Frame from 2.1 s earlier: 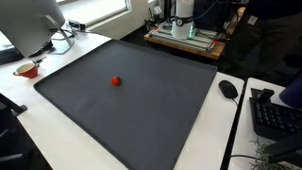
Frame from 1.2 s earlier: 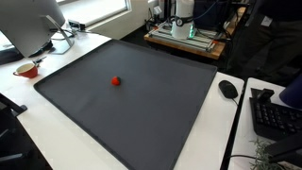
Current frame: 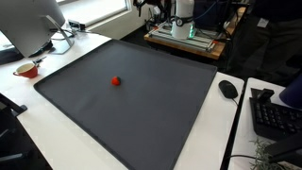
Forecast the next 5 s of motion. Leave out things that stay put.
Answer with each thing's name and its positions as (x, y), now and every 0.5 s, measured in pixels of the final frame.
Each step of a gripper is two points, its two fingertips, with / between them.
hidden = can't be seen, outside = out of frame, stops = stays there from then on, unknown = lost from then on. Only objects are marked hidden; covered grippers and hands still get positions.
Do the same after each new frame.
gripper: (140, 15)/(158, 20) (140, 28)/(156, 31) (139, 44)/(151, 43) (132, 49)/(143, 47) (133, 50)/(143, 48) (133, 64)/(139, 56) (124, 72)/(130, 62) (123, 75)/(129, 64) (122, 80)/(125, 67) (122, 83)/(125, 70) (120, 84)/(123, 72)

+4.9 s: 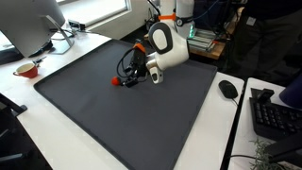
gripper: (120, 84)/(123, 72) (119, 85)/(123, 74) (115, 85)/(120, 74) (114, 86)/(119, 75) (114, 87)/(118, 75) (114, 86)/(118, 73) (114, 88)/(118, 75) (114, 88)/(118, 75) (115, 88)/(118, 76) (115, 88)/(118, 76) (113, 88)/(115, 80)

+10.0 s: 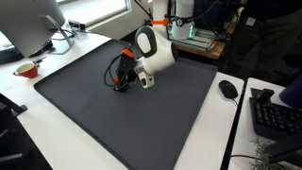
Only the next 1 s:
gripper: (114, 89)/(117, 76) (113, 86)/(117, 74) (122, 69)/(128, 59)

